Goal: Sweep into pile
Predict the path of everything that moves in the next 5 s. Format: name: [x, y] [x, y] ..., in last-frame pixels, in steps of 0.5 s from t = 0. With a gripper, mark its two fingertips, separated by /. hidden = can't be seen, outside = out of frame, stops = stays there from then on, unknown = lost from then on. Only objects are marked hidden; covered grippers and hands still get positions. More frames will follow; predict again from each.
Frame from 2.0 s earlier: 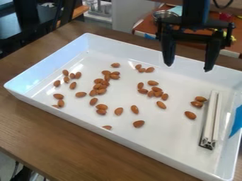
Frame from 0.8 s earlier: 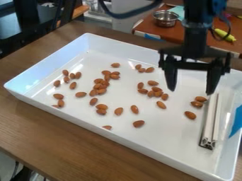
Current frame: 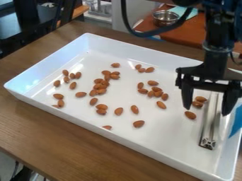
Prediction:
silver metal sweeper bar: [211, 120] [210, 120] [209, 120] [202, 119] [173, 114] [144, 108] [115, 102] [74, 92] [57, 77] [76, 61] [126, 57]
brown almonds: [116, 91] [117, 91] [117, 91] [116, 91] [114, 90] [108, 87] [102, 84] [85, 81] [73, 78] stops
black robot gripper: [188, 109]/[224, 116] [192, 111]/[222, 116] [197, 112]/[220, 116] [195, 112]/[213, 115] [167, 106]/[184, 109] [138, 100]/[154, 104] [110, 94]/[125, 98] [72, 84]/[85, 88] [53, 69]/[66, 74] [72, 53]/[87, 56] [122, 50]/[137, 52]

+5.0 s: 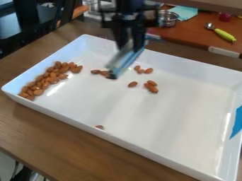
silver metal sweeper bar: [126, 57] [160, 82] [172, 89] [156, 83] [108, 74] [87, 68] [106, 56] [129, 81] [128, 107] [116, 112] [81, 100]
brown almonds: [73, 78] [73, 78] [75, 77] [74, 76] [67, 75] [58, 74] [58, 74] [58, 74] [58, 74] [57, 74] [54, 76]
black robot gripper: [122, 50]/[137, 52] [157, 74]/[173, 77] [167, 83]/[182, 86] [152, 79]/[166, 81] [105, 67]/[117, 69] [83, 61]/[96, 63] [101, 49]/[115, 48] [123, 73]/[139, 73] [124, 98]/[139, 100] [112, 103]/[127, 107] [78, 90]/[91, 96]

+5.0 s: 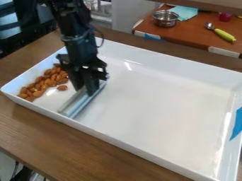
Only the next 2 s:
silver metal sweeper bar: [81, 100] [57, 89] [48, 77] [107, 72] [162, 85]
black robot gripper: [78, 90]/[91, 96] [53, 80]/[66, 86] [47, 68]/[60, 73] [104, 62]/[119, 67] [158, 77]/[175, 81]

